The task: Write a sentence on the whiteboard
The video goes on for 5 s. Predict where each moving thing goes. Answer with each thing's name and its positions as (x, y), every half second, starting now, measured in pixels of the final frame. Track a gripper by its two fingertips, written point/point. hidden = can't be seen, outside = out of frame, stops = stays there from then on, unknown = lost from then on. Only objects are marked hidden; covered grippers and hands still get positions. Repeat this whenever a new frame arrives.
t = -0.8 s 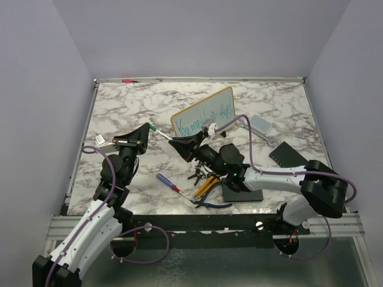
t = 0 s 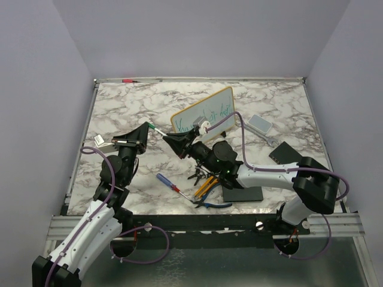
white marker with green cap: (162, 133) (159, 133) (157, 132) (152, 124) (161, 123) (168, 127) (173, 132) (168, 130) (164, 128) (161, 127) (170, 142)
robot's left gripper: (148, 124)/(147, 123) (148, 124)/(148, 123) (144, 122)/(144, 122) (150, 124)/(150, 124) (150, 129)/(150, 123) (156, 121)/(161, 112) (161, 116)/(163, 114) (161, 114)/(162, 114) (155, 112)/(155, 111) (150, 112)/(151, 111) (152, 111)/(166, 105)
robot's right gripper: (164, 136)/(164, 135) (161, 135)/(162, 134) (158, 133)/(158, 132) (152, 125)/(153, 125) (160, 125)/(161, 124) (173, 131)/(174, 130) (172, 132)/(172, 132) (170, 132)/(171, 131) (165, 127)/(166, 126) (161, 126)/(162, 126) (183, 133)/(184, 132)

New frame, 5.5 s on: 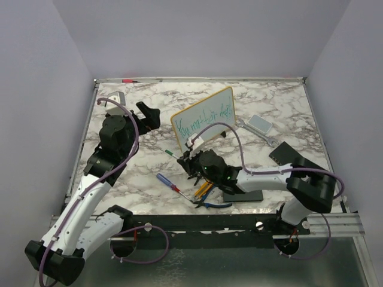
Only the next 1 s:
robot's left gripper: (137, 115)/(157, 109) (124, 125)/(147, 121) (119, 128)/(143, 124)
robot's right gripper: (178, 159)/(179, 158) (172, 161)/(181, 155) (196, 146)/(210, 140)

